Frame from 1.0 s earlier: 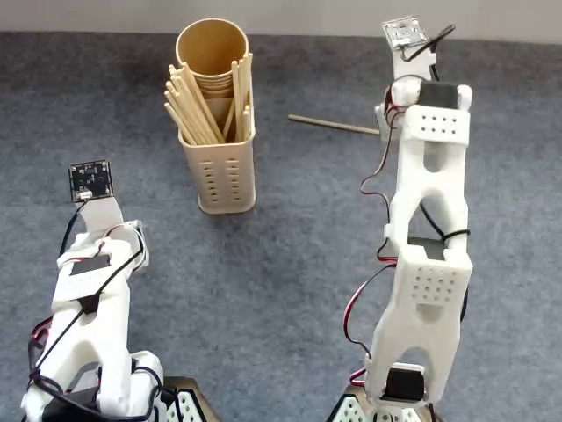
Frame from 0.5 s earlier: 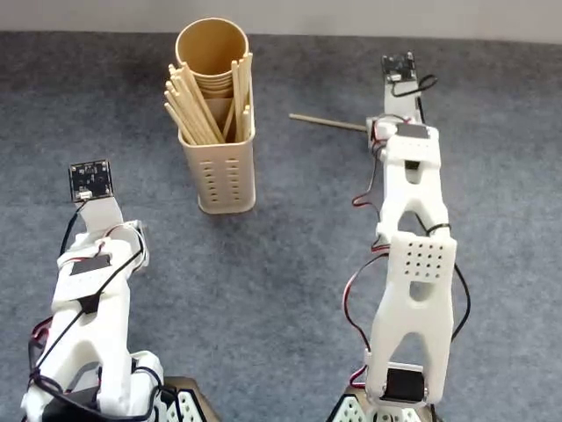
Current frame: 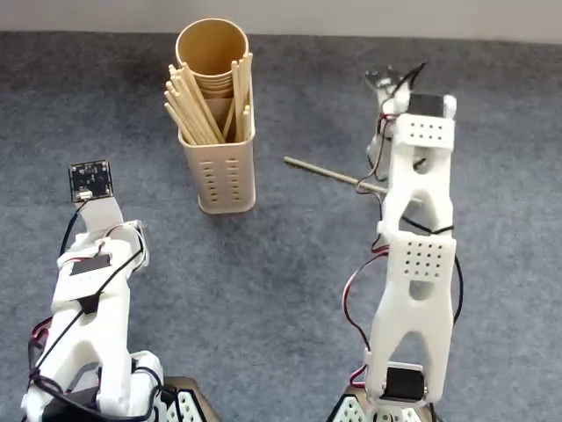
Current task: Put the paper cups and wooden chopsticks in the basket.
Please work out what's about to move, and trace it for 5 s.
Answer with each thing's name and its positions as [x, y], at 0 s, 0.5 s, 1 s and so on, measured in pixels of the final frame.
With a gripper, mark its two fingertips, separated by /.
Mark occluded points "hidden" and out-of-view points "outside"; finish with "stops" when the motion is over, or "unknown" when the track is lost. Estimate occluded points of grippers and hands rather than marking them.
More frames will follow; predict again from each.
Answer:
wooden chopstick: [353, 180] [353, 178] [352, 179] [370, 166] [393, 69] [256, 62] [210, 57] [205, 82] [194, 144] stops
left gripper: [122, 255]/[131, 255] [122, 255]/[131, 255] [122, 255]/[131, 255] [122, 255]/[131, 255] [122, 255]/[131, 255] [122, 255]/[131, 255] [122, 255]/[131, 255] [122, 255]/[131, 255] [113, 249]/[123, 249] [69, 220]/[86, 219] [62, 221]/[81, 220]
right gripper: [386, 188]/[413, 170] [369, 197]/[393, 172] [373, 191]/[382, 181] [380, 179]/[387, 172] [391, 77]/[400, 76] [248, 32]/[258, 30] [196, 21]/[206, 18] [196, 32]/[211, 28] [214, 54]/[251, 45] [311, 160]/[357, 146] [375, 241]/[421, 225]

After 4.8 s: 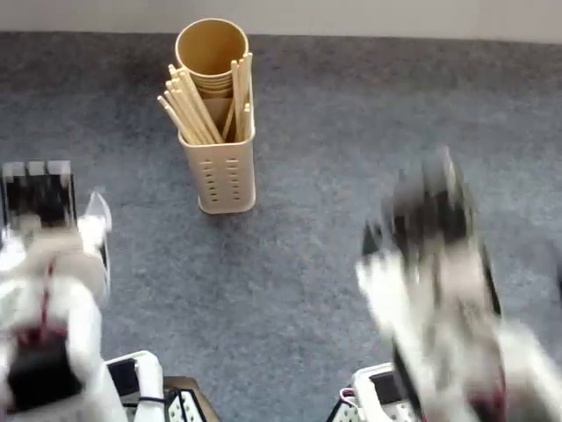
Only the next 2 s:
left gripper: [42, 202]/[63, 200] [92, 248]/[107, 249] [107, 263]/[119, 264] [118, 288]/[129, 289] [127, 308]/[137, 309]
right gripper: [369, 224]/[420, 207] [385, 266]/[423, 251] [376, 279]/[403, 271] [375, 296]/[394, 290] [375, 299]/[393, 294]

